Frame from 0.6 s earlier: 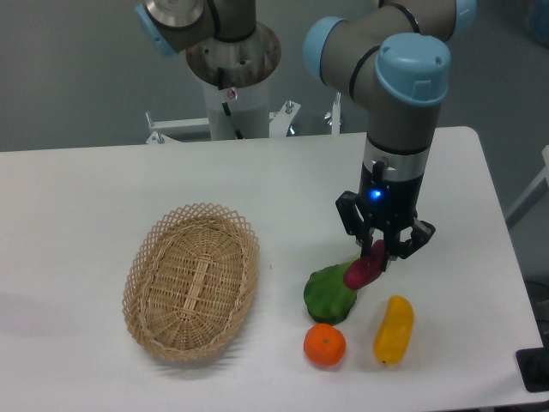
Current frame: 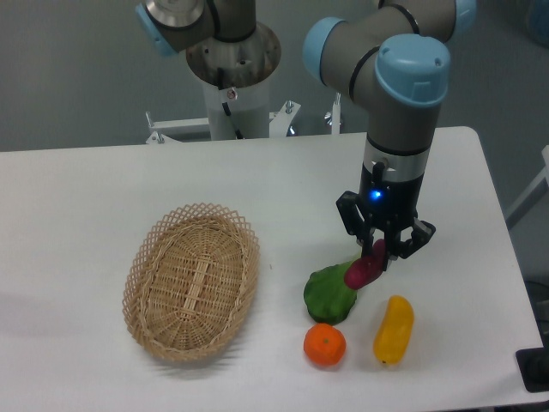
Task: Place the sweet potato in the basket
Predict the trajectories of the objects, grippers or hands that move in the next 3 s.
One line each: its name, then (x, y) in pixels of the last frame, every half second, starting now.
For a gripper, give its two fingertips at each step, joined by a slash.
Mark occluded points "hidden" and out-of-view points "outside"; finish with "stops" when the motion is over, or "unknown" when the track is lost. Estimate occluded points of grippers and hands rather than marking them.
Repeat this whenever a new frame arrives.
purple sweet potato: (366, 265) (317, 261) (269, 257) (224, 269) (202, 273) (211, 290) (222, 303)
gripper: (383, 265)/(372, 260) (354, 261)/(343, 256) (284, 251)/(273, 247) (235, 266)/(226, 263) (210, 274)/(202, 269) (216, 284)/(186, 263) (228, 286)/(189, 268)

